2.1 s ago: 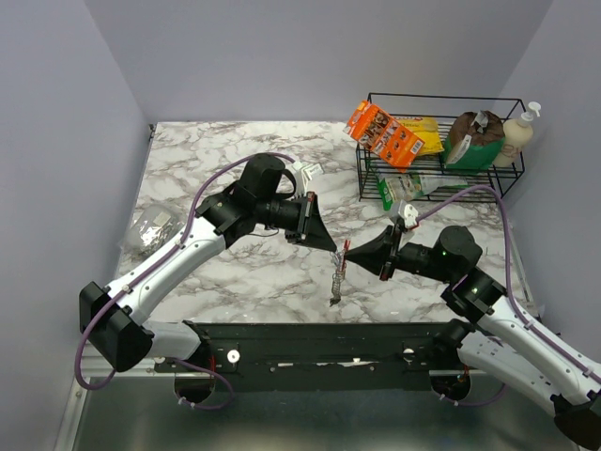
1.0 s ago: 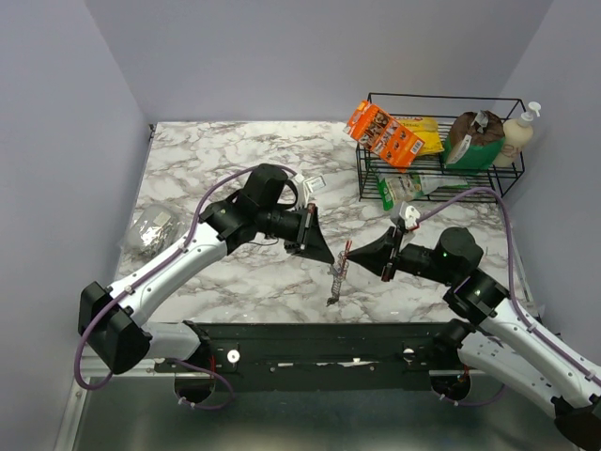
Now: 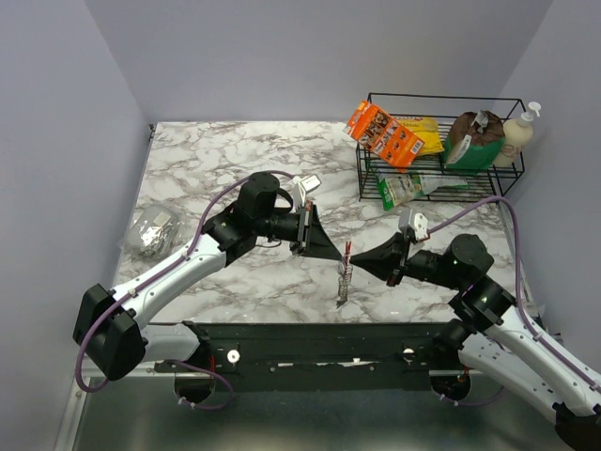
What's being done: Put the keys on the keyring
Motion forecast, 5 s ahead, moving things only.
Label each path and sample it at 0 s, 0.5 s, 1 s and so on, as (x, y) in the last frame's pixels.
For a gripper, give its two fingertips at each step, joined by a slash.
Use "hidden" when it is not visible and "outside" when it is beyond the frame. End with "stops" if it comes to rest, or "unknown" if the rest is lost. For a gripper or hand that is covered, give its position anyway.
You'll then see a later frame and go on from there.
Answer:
key with black tag: (341, 302) (347, 306) (347, 294) (343, 297) (339, 300) (343, 296) (344, 296) (342, 299) (338, 302) (335, 298) (330, 290)
robot's left gripper: (342, 256)/(342, 256) (342, 255)/(342, 255) (340, 257)/(340, 257) (340, 257)/(340, 257) (340, 256)/(340, 256) (341, 257)/(341, 257) (343, 253)/(343, 253) (342, 252)/(342, 252) (344, 249)/(344, 249) (345, 249)/(345, 249) (352, 248)/(352, 248)

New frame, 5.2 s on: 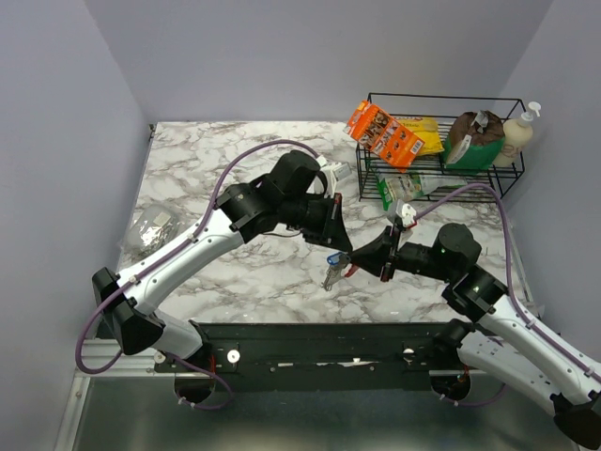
metal keyring with red handle: (340, 272) (339, 273) (340, 273) (343, 270) (343, 271) (345, 273) (346, 277) (345, 279) (343, 281) (344, 276) (333, 259)
key with blue tag: (335, 259) (336, 263) (337, 265) (339, 260) (351, 263) (355, 267) (355, 272) (355, 273) (355, 273) (353, 271) (346, 254)
key with black tag: (328, 287) (325, 291) (324, 293) (329, 287) (326, 294) (328, 300) (328, 311) (330, 313) (334, 318) (330, 310) (323, 293)
robot's left gripper: (353, 249)/(353, 249) (353, 254)/(353, 254) (353, 256)/(362, 259) (354, 250)/(370, 256) (350, 240)/(368, 249) (333, 245)/(340, 258) (350, 254)/(352, 264) (350, 263)/(351, 269) (350, 267)/(350, 267) (348, 262)/(348, 262) (335, 246)/(335, 246)
robot's right gripper: (345, 255)/(345, 255) (345, 257)/(345, 257) (346, 255)/(346, 255) (350, 252)/(350, 252) (351, 254)/(351, 254) (352, 259)/(352, 259) (351, 266)/(351, 266) (350, 265)/(350, 265) (350, 266)/(350, 266) (349, 264)/(349, 264) (350, 264)/(350, 253)

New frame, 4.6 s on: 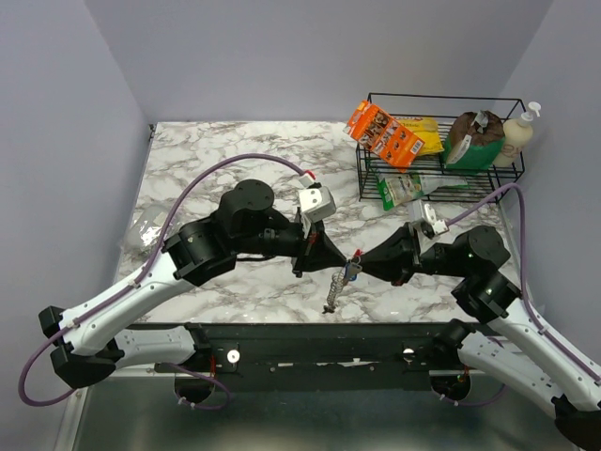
metal keyring with red handle: (345, 274) (330, 256) (331, 262) (332, 264) (332, 257) (332, 269) (336, 267) (338, 257) (340, 261) stops
key with blue tag: (353, 271) (344, 250) (336, 253) (341, 254) (341, 254) (340, 256) (344, 255) (347, 254) (347, 258) stops
key with black tag: (329, 308) (321, 289) (333, 302) (325, 303) (321, 289) (331, 302) (335, 306) (331, 292) (337, 295) (335, 304) (333, 308)
robot's left gripper: (346, 260)/(346, 260) (334, 243)/(334, 243) (334, 243)/(334, 243) (335, 247)/(335, 247) (338, 246)/(338, 246) (340, 246)/(340, 246) (341, 244)/(341, 244) (342, 246)/(342, 246) stops
robot's right gripper: (348, 262)/(348, 262) (351, 266)/(351, 250) (355, 259)/(357, 232) (346, 247)/(347, 234) (344, 247)/(344, 241) (345, 246)/(345, 246) (347, 253)/(347, 253) (351, 260)/(351, 245) (348, 253)/(348, 246) stops

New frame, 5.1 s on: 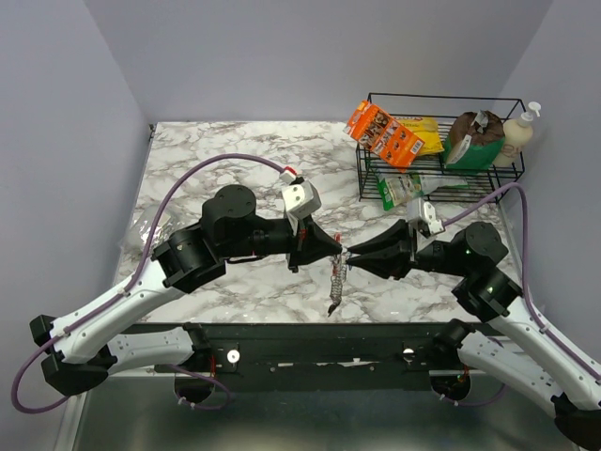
metal keyring with red handle: (337, 266) (337, 265) (338, 263) (336, 262) (336, 257) (335, 261) (335, 265) (336, 272) (340, 280) (337, 282) (345, 276)
key with blue tag: (347, 260) (347, 263) (345, 266) (345, 266) (345, 259) (332, 255) hidden hidden hidden hidden (371, 260)
key with black tag: (332, 308) (330, 303) (329, 291) (321, 296) (324, 288) (343, 290) (345, 286) (342, 294) (347, 314) stops
robot's left gripper: (343, 248)/(343, 248) (343, 250)/(343, 250) (344, 244)/(344, 244) (342, 242)/(342, 242) (341, 240)/(341, 240) (336, 238)/(336, 238) (336, 238)/(336, 238) (340, 250)/(340, 250) (347, 254)/(347, 254) (359, 246)/(359, 246) (368, 246)/(370, 247)
robot's right gripper: (347, 256)/(348, 249) (344, 261)/(344, 253) (343, 263)/(343, 256) (340, 262)/(340, 256) (342, 263)/(344, 249) (349, 267)/(358, 232) (348, 266)/(358, 231) (348, 268)/(358, 234) (348, 269)/(358, 236) (349, 268)/(361, 235) (351, 268)/(364, 236)

